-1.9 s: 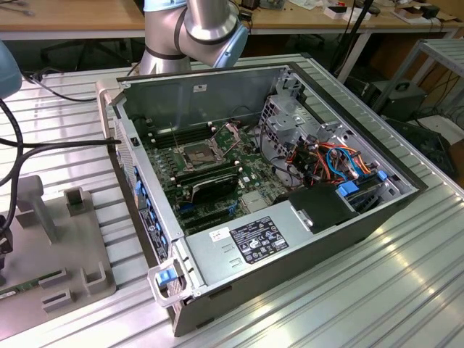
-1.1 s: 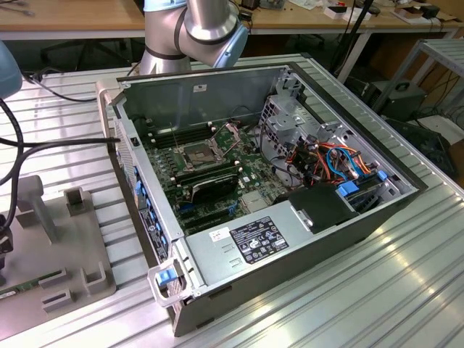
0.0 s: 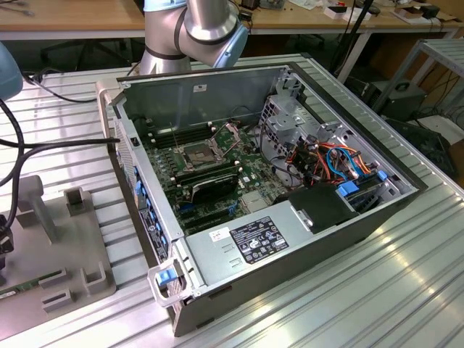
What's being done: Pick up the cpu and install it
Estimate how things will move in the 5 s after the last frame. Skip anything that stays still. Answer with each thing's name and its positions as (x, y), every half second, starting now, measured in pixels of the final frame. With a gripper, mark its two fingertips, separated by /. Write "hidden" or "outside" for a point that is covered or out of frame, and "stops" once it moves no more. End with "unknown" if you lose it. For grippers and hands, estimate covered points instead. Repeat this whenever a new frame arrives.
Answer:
gripper: (3, 262)/outside (3, 263)/outside (3, 263)/outside (1, 264)/outside (0, 263)/outside (1, 263)/outside (1, 263)/outside (1, 263)/outside outside outside outside

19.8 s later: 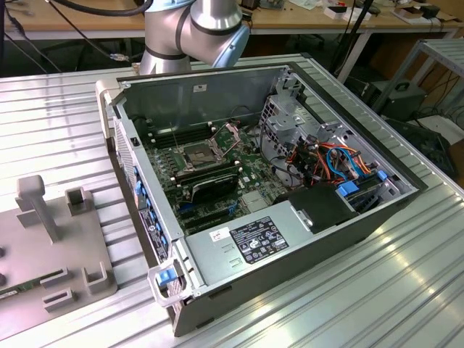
silver square CPU: hidden hidden hidden hidden hidden hidden hidden (4, 181) (9, 179) (14, 178) (20, 177)
gripper: outside outside outside (2, 184)/outside (10, 182)/outside (18, 181)/outside (20, 180)/outside (21, 180)/outside (27, 178)/outside (34, 177)/outside (44, 175)/outside

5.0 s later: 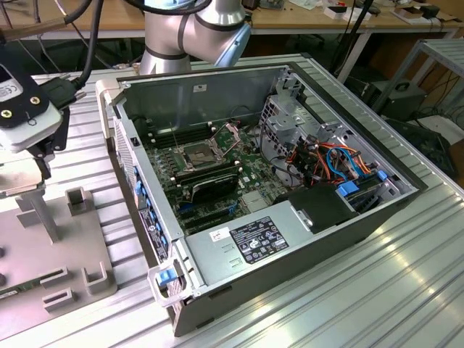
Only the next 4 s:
silver square CPU: (20, 177) (30, 175) (41, 172) (51, 170) (62, 168) (71, 166) (79, 164) (87, 163) (91, 162)
gripper: (44, 175)/outside (53, 173)/(10, 183) (67, 170)/(24, 180) (76, 168)/(35, 177) (84, 166)/(43, 175) (91, 164)/(51, 173) (100, 162)/(62, 171) (107, 161)/(69, 170) (116, 159)/(79, 167)

